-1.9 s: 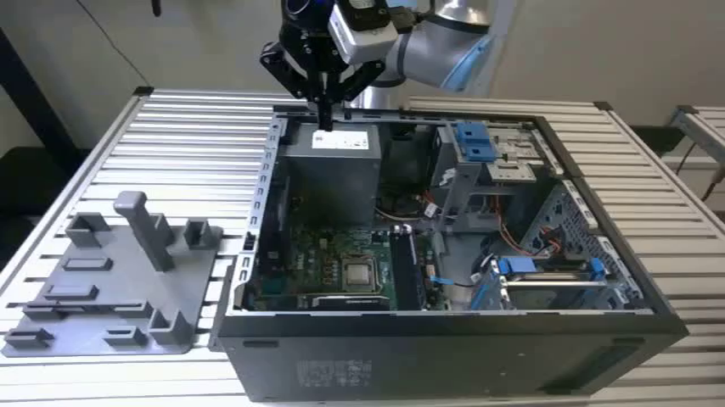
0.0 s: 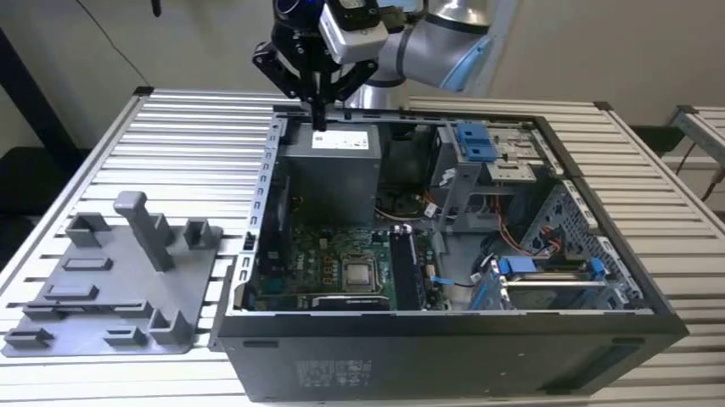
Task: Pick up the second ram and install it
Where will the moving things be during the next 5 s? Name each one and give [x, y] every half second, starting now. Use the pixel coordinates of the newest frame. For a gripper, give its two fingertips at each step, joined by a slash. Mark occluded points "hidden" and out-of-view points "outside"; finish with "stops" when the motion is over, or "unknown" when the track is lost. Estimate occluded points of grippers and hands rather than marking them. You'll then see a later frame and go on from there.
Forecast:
gripper: [319, 125]/[318, 125] [315, 125]/[315, 125] [311, 126]/[311, 126] [308, 126]/[308, 126] [304, 126]/[303, 126] [299, 126]/[298, 126] [291, 126]/[290, 126] [283, 126]/[282, 126] [275, 126]/[274, 126] [269, 126]/[268, 126] [262, 126]/[261, 126]

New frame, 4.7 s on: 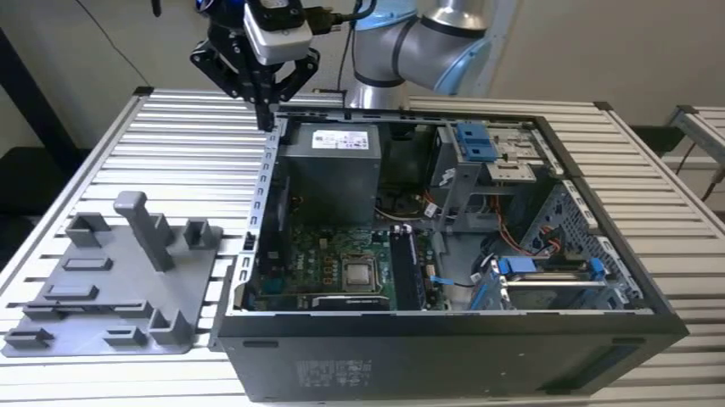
gripper: [267, 126]/[266, 126] [258, 126]/[257, 126] [248, 127]/[248, 127] [242, 127]/[241, 127] [234, 127]/[233, 127] [223, 127]/[222, 127] [211, 127]/[210, 127] [198, 127]/[198, 127] [187, 127]/[187, 127] [180, 128]/[179, 128] [170, 128]/[170, 128]

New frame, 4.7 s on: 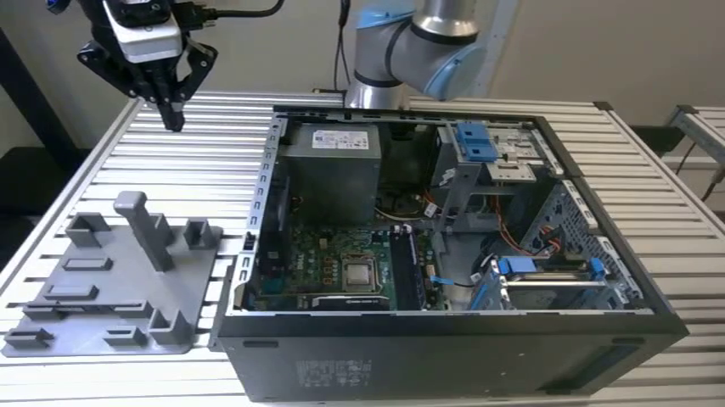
gripper: [176, 128]/[176, 128] [166, 128]/[166, 128] [155, 128]/[155, 128] [145, 128]/[144, 128] [133, 128]/[133, 128] [119, 128]/[118, 128] [103, 128]/[102, 128] [87, 128]/[86, 128] [73, 128]/[72, 128] stops

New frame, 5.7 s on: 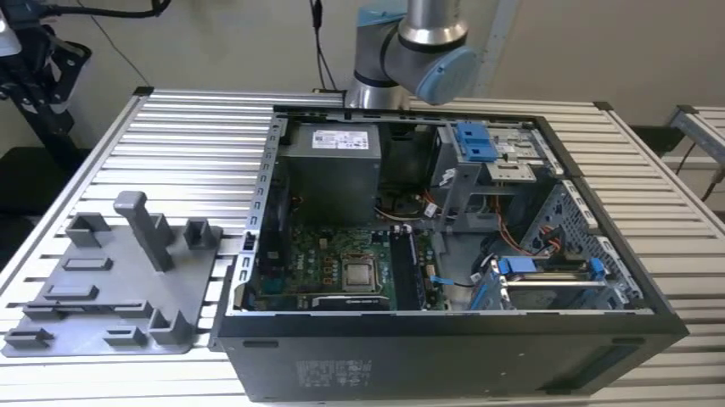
gripper: [62, 132]/[61, 132] [58, 136]/[58, 136] [52, 143]/[52, 143] [46, 151]/[45, 151] [38, 161]/[37, 161] [30, 171]/[29, 171] [22, 181]/[22, 181] [16, 189]/[16, 189] stops

